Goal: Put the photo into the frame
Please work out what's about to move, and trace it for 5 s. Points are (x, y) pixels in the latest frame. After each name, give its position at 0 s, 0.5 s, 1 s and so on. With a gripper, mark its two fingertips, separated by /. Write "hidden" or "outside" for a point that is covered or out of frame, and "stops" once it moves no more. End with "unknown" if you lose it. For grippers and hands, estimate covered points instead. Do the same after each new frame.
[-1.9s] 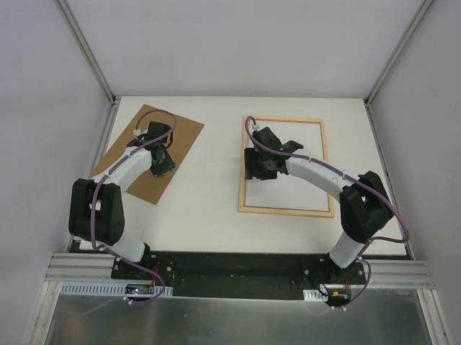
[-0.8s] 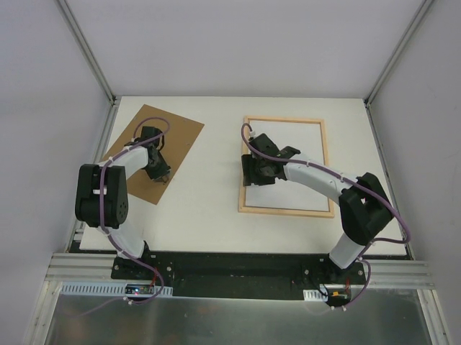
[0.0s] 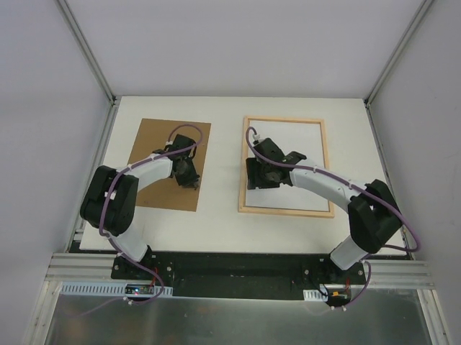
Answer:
brown backing board: (168, 163) (174, 165) (176, 166) (176, 166) (176, 166) (178, 167) (181, 168) (184, 167) (186, 165) (186, 162) (187, 159)
robot's left gripper: (195, 185)/(198, 184) (206, 181)/(212, 180) (209, 184)/(214, 184) (208, 184)/(213, 184) (209, 185)/(212, 185) (211, 185)/(212, 185) (215, 186)/(215, 186) (218, 184)/(219, 184) (222, 179)/(223, 179) (221, 174)/(222, 174) (209, 154)/(224, 153)
robot's right gripper: (249, 187)/(263, 186) (251, 185)/(265, 184) (263, 180)/(277, 180) (265, 181)/(279, 182) (265, 181)/(279, 182) (252, 183)/(265, 185) (232, 190)/(243, 192) (223, 192)/(233, 193) (216, 190)/(226, 193) (213, 185)/(214, 186) (211, 182)/(211, 182)

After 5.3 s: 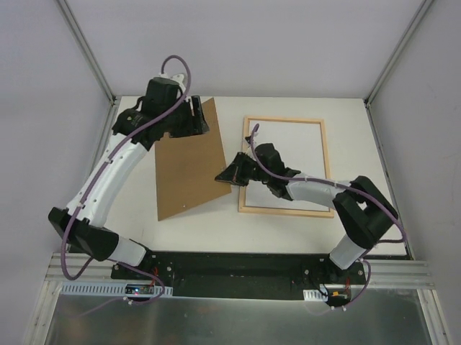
brown backing board: (189, 158) (233, 140) (282, 134) (303, 146) (314, 127) (315, 128) (306, 133) (282, 147) (257, 159) (250, 164) (246, 165)
wooden picture frame: (286, 165) (286, 165) (286, 165) (286, 165) (286, 165) (285, 167) (274, 174) (257, 179) (242, 181) stops
robot's left gripper: (191, 130)/(208, 128) (175, 140)/(192, 137) (195, 144)/(207, 140) (221, 152)/(232, 149) (234, 164)/(245, 163) (239, 168)/(244, 168) (229, 177)/(232, 177) (204, 190)/(207, 189) (196, 190)/(199, 189) (194, 189)/(197, 188) (193, 179)/(199, 178)
robot's right gripper: (216, 178)/(216, 178) (251, 162)/(251, 162) (305, 166)/(305, 166) (322, 174)/(322, 174) (333, 158)/(333, 158) (333, 160)/(333, 160) (326, 163)/(326, 163) (301, 175)/(301, 175) (285, 183)/(285, 183) (278, 187)/(278, 187) (274, 187)/(274, 187)

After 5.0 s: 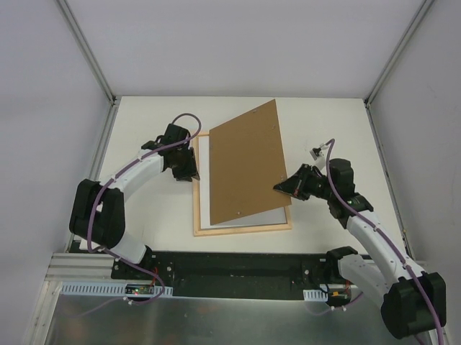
brown backing board: (246, 165) (241, 165) (241, 166) (241, 168) (236, 169) (234, 170) (235, 173) (238, 179) stops
robot's left gripper: (192, 179)/(198, 177) (188, 184)/(191, 183) stops
robot's right gripper: (274, 187)/(274, 187) (270, 187)/(270, 187) (270, 188)/(271, 188) (271, 190)/(271, 190) (267, 192)/(267, 192) (263, 192)/(263, 192) (266, 197)/(267, 197) (275, 200)/(285, 202) (280, 200)/(294, 202) (277, 201)/(291, 201) (280, 199)/(285, 199)

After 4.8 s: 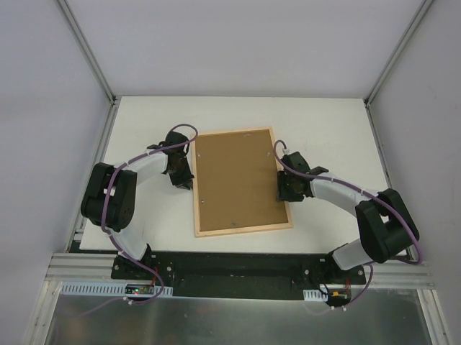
robot's right gripper: (278, 199)/(287, 200) (282, 198)/(285, 198) (277, 197)/(285, 197) (277, 195)/(283, 195) (277, 195)/(283, 194) (273, 207)/(277, 207) (270, 211)/(283, 209) (270, 206)/(278, 204) stops

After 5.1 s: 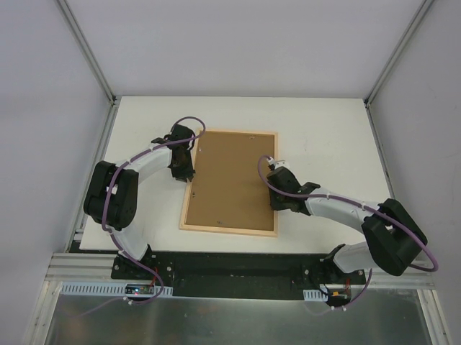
robot's left gripper: (188, 180)/(191, 179) (189, 181)/(199, 179) (185, 191)/(198, 190) (186, 193)/(198, 192) (187, 192)/(192, 192) stops
robot's right gripper: (272, 204)/(277, 203) (273, 203)/(278, 202) (276, 201)/(279, 201) (276, 201)/(279, 201) (276, 201)/(279, 201) (276, 201)/(279, 201) (276, 201)/(279, 201) (276, 201)/(279, 201) (276, 201)/(279, 201) (269, 189)/(285, 188) (270, 157)/(286, 159)

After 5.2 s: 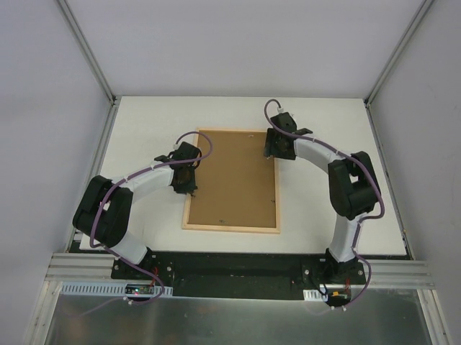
brown backing board: (233, 179) (233, 179) (233, 179) (235, 186) (236, 193) (238, 199) stops
wooden picture frame: (233, 179) (233, 179) (233, 179) (235, 186) (236, 193) (238, 199) stops
robot's left gripper: (189, 193)/(191, 193) (189, 193)/(191, 193) (189, 193)/(191, 193) (192, 200)/(194, 200) (192, 197)/(201, 197) (194, 172)/(205, 170) (193, 167)/(204, 166) (195, 167)/(203, 165) stops
robot's right gripper: (269, 155)/(284, 157) (269, 156)/(279, 157) (273, 156)/(277, 157) (278, 162)/(280, 162) (280, 171)/(282, 171) (280, 175)/(283, 175) stops

